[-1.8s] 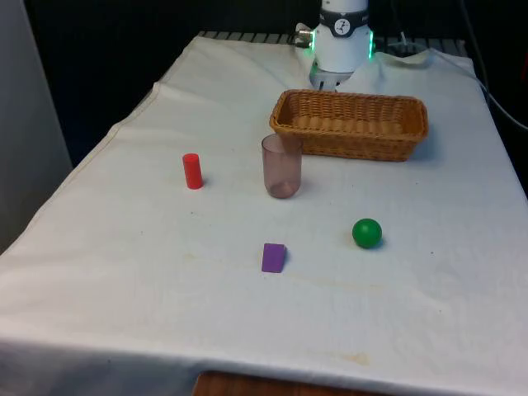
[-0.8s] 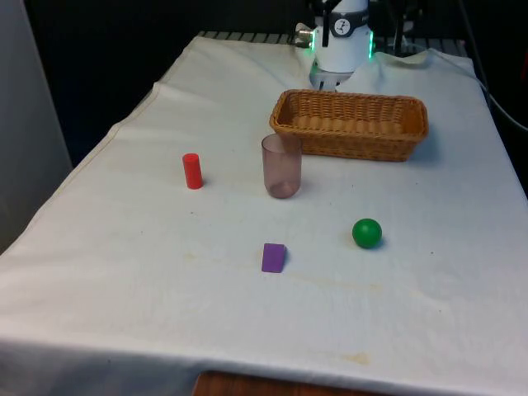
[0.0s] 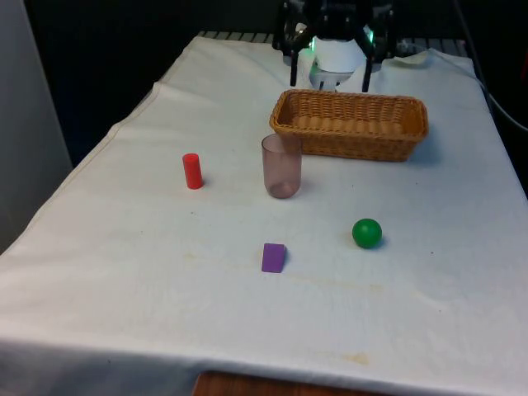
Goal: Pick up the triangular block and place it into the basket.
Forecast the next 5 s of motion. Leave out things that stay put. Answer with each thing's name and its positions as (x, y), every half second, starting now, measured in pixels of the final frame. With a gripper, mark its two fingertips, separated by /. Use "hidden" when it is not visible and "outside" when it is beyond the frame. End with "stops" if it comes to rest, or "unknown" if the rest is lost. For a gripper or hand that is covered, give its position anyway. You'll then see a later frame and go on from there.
purple triangular block: (274, 257) (274, 257) (274, 257) (274, 257) (274, 257) (274, 257) (274, 257) (274, 257) (271, 257) (267, 257) (267, 238)
black two-finger gripper: (293, 85)/(365, 92) (280, 125)/(353, 134) (276, 163)/(346, 172) (259, 187)/(327, 195) (242, 206)/(308, 215) (230, 216)/(296, 225) (224, 231)/(289, 239) (232, 241)/(296, 248) (247, 251)/(288, 256) (254, 256)/(280, 259) (254, 237)/(280, 240)

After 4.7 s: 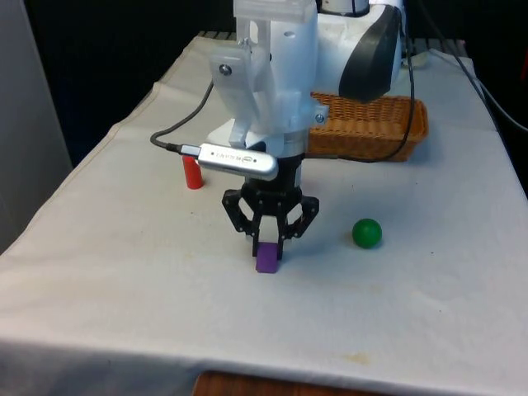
purple triangular block: (266, 257) (267, 226) (268, 194) (273, 160) (280, 126) (287, 102) (293, 84) (297, 78) (304, 85) (315, 91) (330, 100)
black two-finger gripper: (254, 256)/(279, 259) (254, 225)/(280, 228) (255, 194)/(282, 197) (260, 160)/(287, 162) (267, 128)/(294, 129) (274, 104)/(300, 104) (281, 86)/(305, 86) (285, 81)/(309, 81) (293, 89)/(316, 88) (305, 95)/(326, 93) (319, 103)/(340, 103)

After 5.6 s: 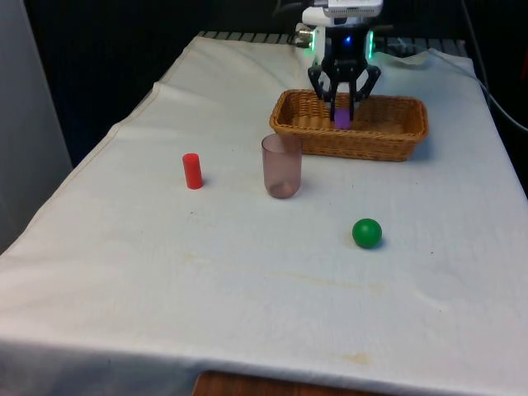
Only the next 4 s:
black two-finger gripper: (332, 120)/(351, 120) (323, 127)/(350, 129) (312, 124)/(360, 125) (315, 117)/(362, 118) (315, 114)/(362, 114) (318, 103)/(366, 101) (321, 87)/(372, 83) (319, 81)/(374, 77) (316, 83)/(372, 82)

